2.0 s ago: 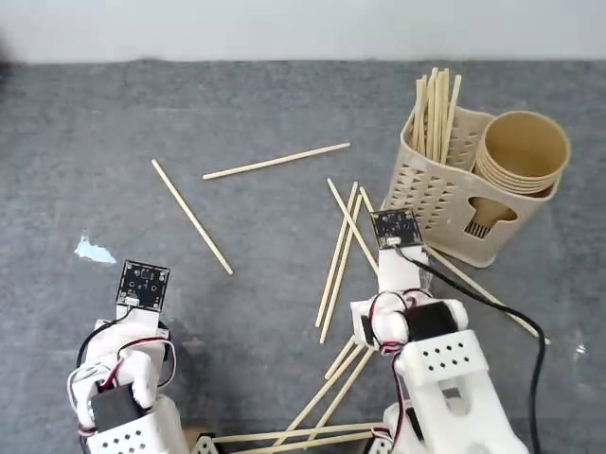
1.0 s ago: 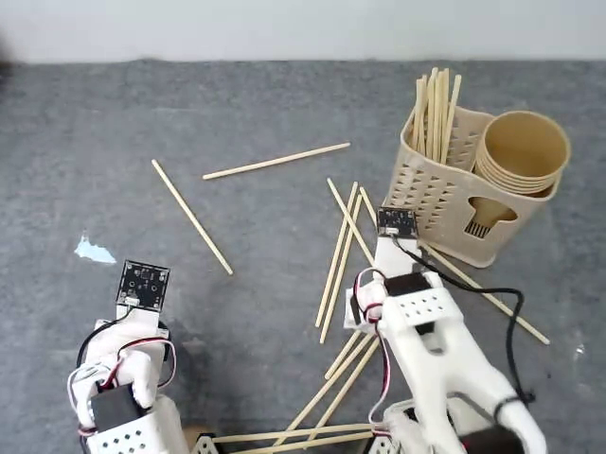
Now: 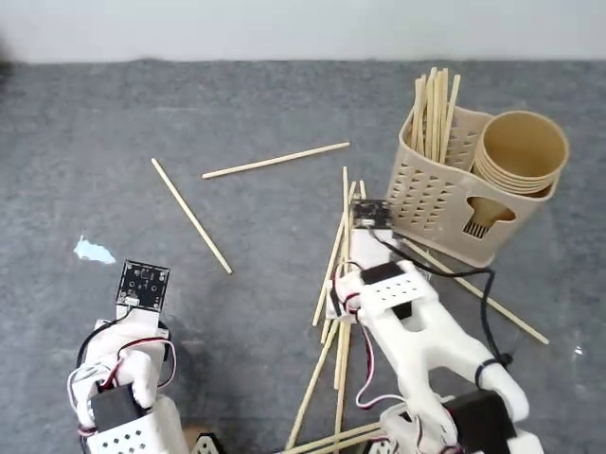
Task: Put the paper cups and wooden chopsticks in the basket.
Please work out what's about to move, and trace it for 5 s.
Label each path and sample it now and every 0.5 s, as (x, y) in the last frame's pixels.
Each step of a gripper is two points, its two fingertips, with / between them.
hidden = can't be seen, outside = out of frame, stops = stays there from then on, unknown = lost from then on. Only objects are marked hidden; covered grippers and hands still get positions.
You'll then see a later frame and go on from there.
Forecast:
wooden chopstick: (346, 240) (307, 210) (290, 151) (306, 103) (371, 70) (437, 38) (474, 35) (456, 73) (449, 114) (446, 131) (446, 131)
wooden chopstick: (343, 373) (316, 359) (306, 287) (320, 223) (370, 169) (420, 115) (453, 94) (442, 130) (437, 136) stops
wooden chopstick: (334, 253) (299, 249) (315, 251) (325, 252) stops
wooden chopstick: (344, 308) (332, 304) stops
wooden chopstick: (340, 269) (305, 264) (320, 266) (329, 267) stops
right gripper: (339, 305)/(356, 305) (307, 288)/(317, 288) (295, 224)/(306, 222) (315, 161)/(327, 158) (382, 99)/(395, 97) (448, 37)/(463, 37) (475, 16)/(489, 17) (441, 100)/(455, 101) (433, 122)/(472, 119) (398, 160)/(451, 153) (359, 235)/(407, 227)

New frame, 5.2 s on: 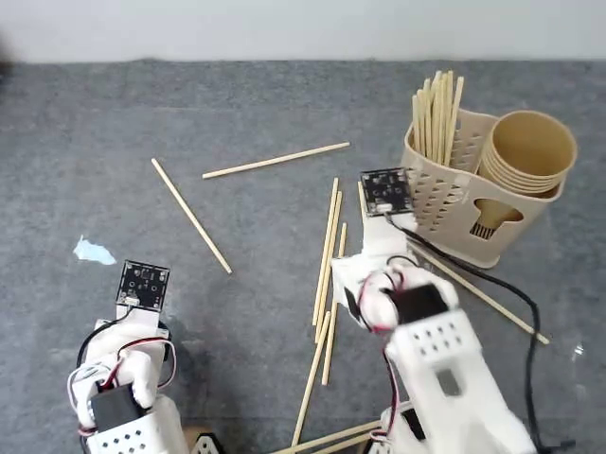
wooden chopstick: (325, 252) (325, 252) (325, 252) (321, 246) (318, 240) (310, 170) (328, 90) (372, 77) (421, 80) (429, 66) (422, 47)
wooden chopstick: (334, 304) (334, 304) (334, 304) (326, 294) (318, 284) (312, 217) (336, 132) (380, 114) (427, 112) (432, 93) (427, 72)
wooden chopstick: (329, 267) (329, 267) (329, 267) (335, 263) (342, 260) (347, 259) stops
wooden chopstick: (307, 393) (307, 393) (307, 393) (314, 394) (321, 396) stops
right gripper: (348, 270)/(393, 261) (329, 262)/(370, 255) (309, 253)/(347, 250) (310, 247)/(335, 245) (311, 240)/(324, 239) (303, 166)/(315, 164) (320, 87)/(335, 84) (364, 74)/(379, 70) (414, 76)/(428, 72) (420, 55)/(435, 52) (410, 22)/(424, 18)

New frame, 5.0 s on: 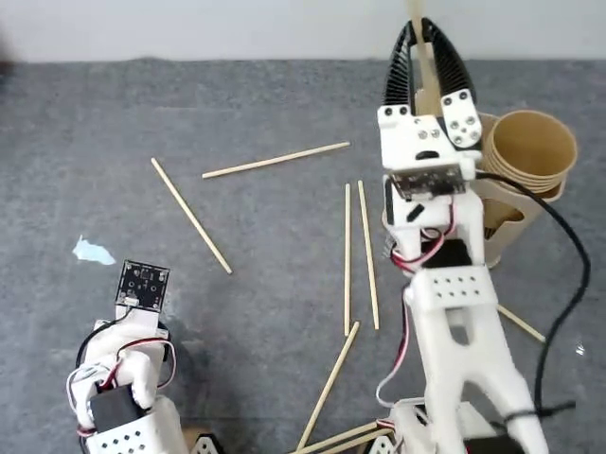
wooden chopstick: (422, 47) (416, 90) (424, 123) (427, 136) stops
wooden chopstick: (427, 72) (426, 128) (430, 134) stops
wooden chopstick: (347, 259) (347, 259) (347, 259) (347, 259) (347, 259) (347, 259) (347, 259) (345, 263) (334, 280) stops
wooden chopstick: (368, 254) (368, 254) (368, 254) (368, 254) (368, 254) (368, 254) (368, 254) (364, 258) (340, 276) (335, 279) (334, 278)
right gripper: (410, 22)/(424, 18) (407, 42)/(437, 33) (356, 94)/(387, 83) (328, 135)/(359, 124) (315, 168)/(345, 158) (313, 197)/(344, 190) (320, 203)/(352, 196) (329, 215)/(360, 208) (308, 223)/(327, 216) (298, 215)/(320, 206) (298, 222)/(318, 214)

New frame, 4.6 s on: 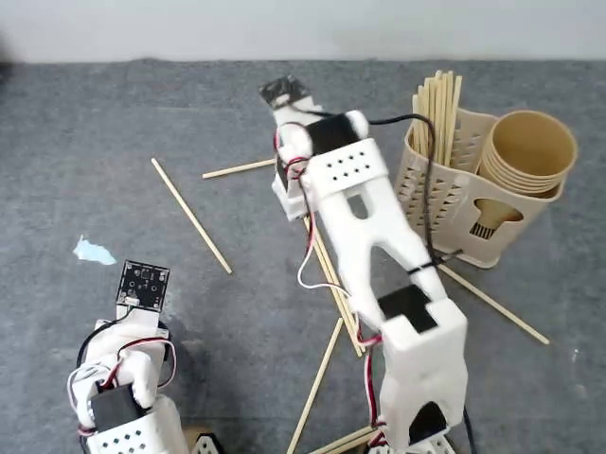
wooden chopstick: (331, 284) (330, 283) (328, 282) (331, 254) (376, 155) (441, 65) (441, 81) (422, 158) stops
wooden chopstick: (335, 279) (333, 278) (332, 277) (334, 249) (381, 150) (446, 61) (448, 73) (437, 137) stops
left gripper: (142, 342)/(163, 333) (142, 342)/(163, 333) (142, 342)/(163, 333) (142, 342)/(163, 333) (142, 342)/(163, 333) (142, 342)/(163, 333) (142, 342)/(163, 333) (142, 342)/(163, 333) (142, 342)/(163, 333) (136, 338)/(157, 330) (119, 317)/(143, 320)
right gripper: (296, 213)/(320, 203) (298, 225)/(318, 216) (300, 237)/(316, 230) (309, 224)/(322, 217) (365, 138)/(381, 133) (433, 49)/(453, 45) (438, 44)/(463, 41) (431, 107)/(476, 101) (405, 230)/(453, 223) (397, 242)/(447, 238) (399, 250)/(448, 247)

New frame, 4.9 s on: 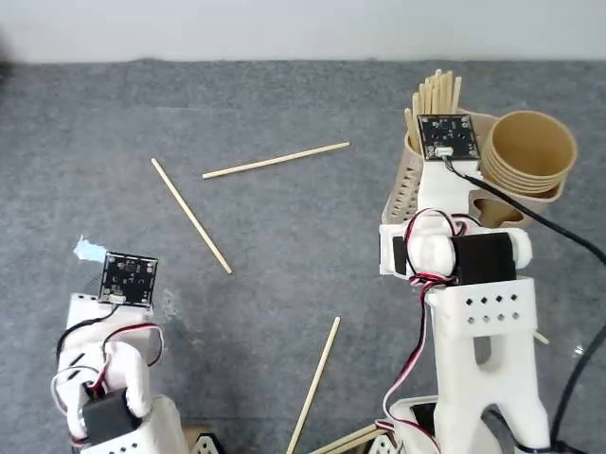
left gripper: (112, 320)/(134, 320) (150, 308)/(176, 321) (189, 295)/(217, 322) (235, 299)/(263, 337) (295, 358)/(302, 395) (322, 399)/(328, 433) (333, 408)/(340, 440) (341, 413)/(351, 443) (341, 416)/(353, 446) (339, 424)/(357, 451) (336, 428)/(357, 452)
right gripper: (396, 249)/(445, 246) (414, 254)/(458, 252) (432, 260)/(471, 259) (450, 269)/(485, 269) (453, 270)/(487, 270) (454, 270)/(488, 270) (453, 270)/(487, 270) (448, 269)/(482, 268) stops

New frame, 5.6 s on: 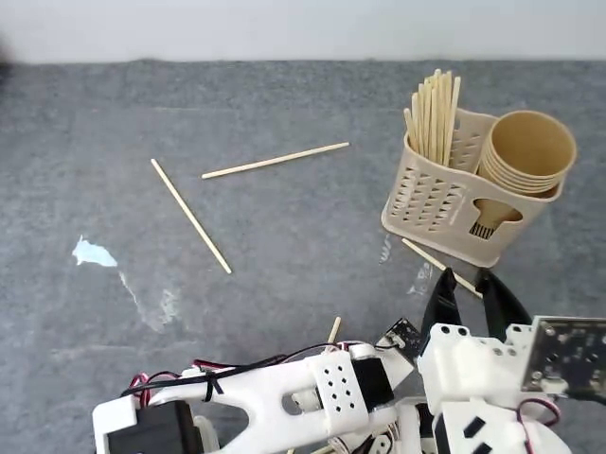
wooden chopstick: (310, 394) (310, 394) (310, 393) (283, 377) (262, 360) (239, 341) (205, 318) stops
wooden chopstick: (312, 452) hidden (315, 444) (320, 429) (320, 408) (314, 390) (308, 375) (304, 380) stops
wooden chopstick: (317, 452) hidden (317, 451) (320, 435) (319, 414) (314, 395) (309, 380) (306, 393) stops
wooden chopstick: (476, 290) (476, 290) (476, 290) (476, 289) (477, 286) (478, 277) (478, 264) stops
left gripper: (339, 428)/(360, 452) (339, 450)/(360, 452) (331, 434)/(349, 452) (331, 427)/(342, 441) (329, 415)/(335, 424) (320, 398)/(327, 407) (310, 379)/(317, 390) (304, 366)/(323, 399) (288, 374)/(310, 415) (270, 385)/(290, 428) (265, 391)/(276, 415)

